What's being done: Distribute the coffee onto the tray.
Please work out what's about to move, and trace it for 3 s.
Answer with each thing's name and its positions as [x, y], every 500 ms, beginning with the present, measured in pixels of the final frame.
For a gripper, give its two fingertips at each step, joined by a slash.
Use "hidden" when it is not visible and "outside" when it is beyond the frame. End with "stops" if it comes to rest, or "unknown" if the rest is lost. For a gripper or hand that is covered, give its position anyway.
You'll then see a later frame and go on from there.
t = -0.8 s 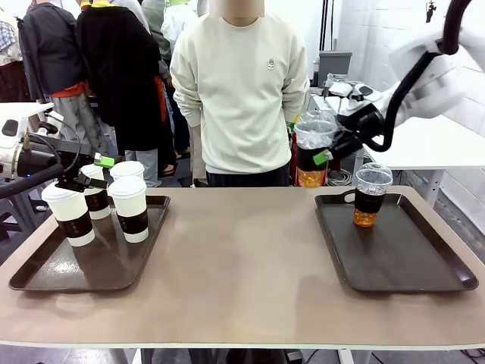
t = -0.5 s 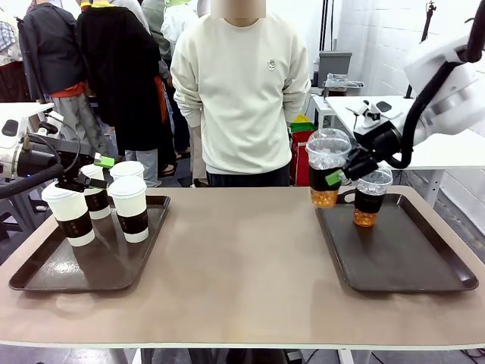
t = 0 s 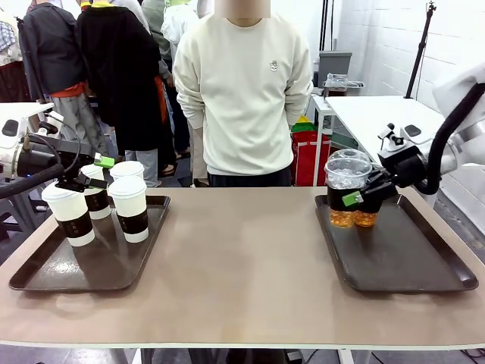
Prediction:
clear cup of iced coffee: [346, 189] [361, 208] [372, 225] [374, 226] stops
right gripper: [344, 201]/[338, 181] [358, 222]/[352, 201] [370, 239]/[363, 216] [372, 241]/[364, 217] [375, 242]/[366, 217] [382, 244]/[372, 216] [387, 246]/[376, 216]

